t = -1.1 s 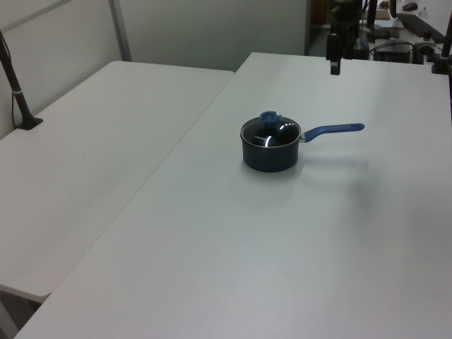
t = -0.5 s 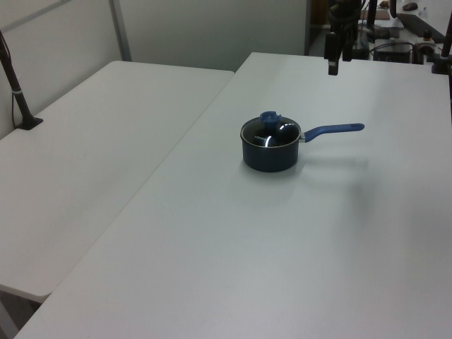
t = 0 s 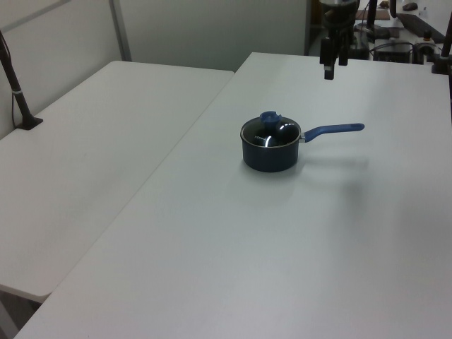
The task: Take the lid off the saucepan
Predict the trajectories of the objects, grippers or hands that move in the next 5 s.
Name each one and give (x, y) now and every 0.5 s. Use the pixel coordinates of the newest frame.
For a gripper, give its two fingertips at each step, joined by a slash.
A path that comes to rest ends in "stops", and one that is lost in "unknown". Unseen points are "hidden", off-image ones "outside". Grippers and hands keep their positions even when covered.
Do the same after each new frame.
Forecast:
glass lid with blue knob: (270, 131) (270, 131) (270, 131) (270, 131) (269, 132) (271, 129) (277, 114) (269, 132) (284, 184) (286, 210) (287, 218)
gripper: (342, 66)/(329, 79) (311, 70)/(294, 81) (287, 98)/(265, 107) (278, 114)/(257, 124) (274, 119)/(259, 126) (277, 118)/(264, 125) (282, 100)/(268, 107) (272, 115)/(260, 125) (286, 169)/(276, 183) (286, 196)/(277, 212) (289, 199)/(280, 215)

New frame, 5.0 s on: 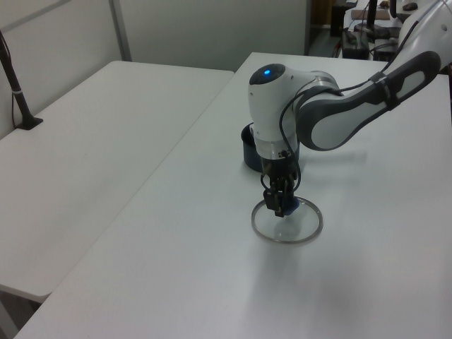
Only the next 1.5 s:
gripper: (290, 200)/(281, 216) (291, 192)/(278, 216) (307, 127)/(296, 147) (335, 62)/(325, 76)

